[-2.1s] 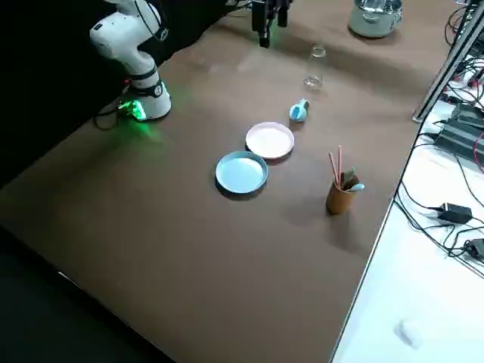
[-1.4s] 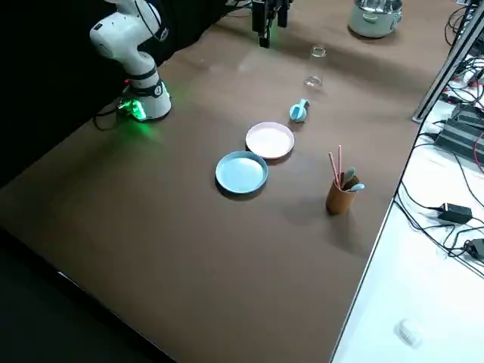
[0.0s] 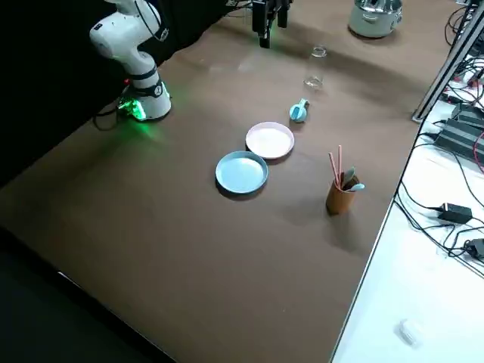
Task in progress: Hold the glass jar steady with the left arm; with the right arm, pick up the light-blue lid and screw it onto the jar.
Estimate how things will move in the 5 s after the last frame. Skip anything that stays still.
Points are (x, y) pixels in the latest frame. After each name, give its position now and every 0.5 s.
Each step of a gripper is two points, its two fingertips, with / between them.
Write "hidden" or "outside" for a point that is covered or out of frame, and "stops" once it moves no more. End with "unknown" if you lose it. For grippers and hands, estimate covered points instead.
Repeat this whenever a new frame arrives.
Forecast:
right gripper: outside outside outside (352, 14)/(372, 27) (349, 20)/(369, 33) (344, 32)/(363, 43) (339, 43)/(358, 54) (336, 48)/(355, 59) (331, 54)/(351, 65) (326, 61)/(346, 72) (324, 65)/(344, 76)

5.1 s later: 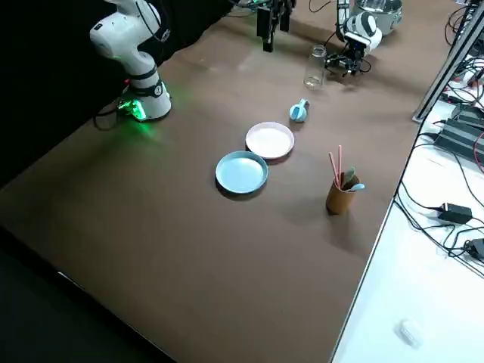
left gripper: (285, 31)/(269, 27) (296, 49)/(280, 43) (308, 67)/(291, 58) (315, 83)/(297, 73) (312, 96)/(295, 87) (310, 107)/(293, 99) (308, 111)/(291, 105) (306, 116)/(289, 111) (305, 115)/(290, 111) stops
right gripper: (324, 65)/(343, 76) (317, 68)/(336, 78) (310, 71)/(329, 80) (305, 73)/(323, 82) (303, 75)/(319, 84) (301, 76)/(317, 85) stops

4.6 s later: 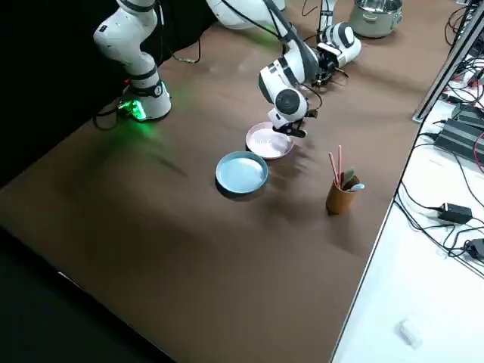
left gripper: (304, 114)/(291, 110) (302, 113)/(293, 110) (301, 110)/(296, 108) (309, 90)/(304, 88) (317, 70)/(312, 68) (320, 56)/(315, 53) (318, 47)/(312, 45) (315, 39)/(310, 36) (316, 35)/(311, 34) (317, 33)/(313, 32) (315, 38)/(311, 38)

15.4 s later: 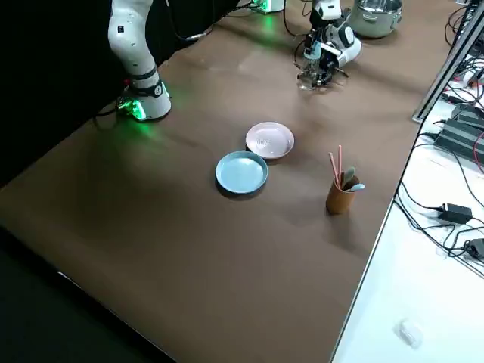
left gripper: (312, 45)/(309, 50) (313, 45)/(308, 49) (316, 45)/(307, 48) (320, 46)/(307, 47) (323, 47)/(308, 46) (325, 48)/(308, 45) (327, 50)/(309, 46) (328, 54)/(310, 49) (329, 57)/(311, 51) (328, 57)/(309, 50) (325, 54)/(307, 47)

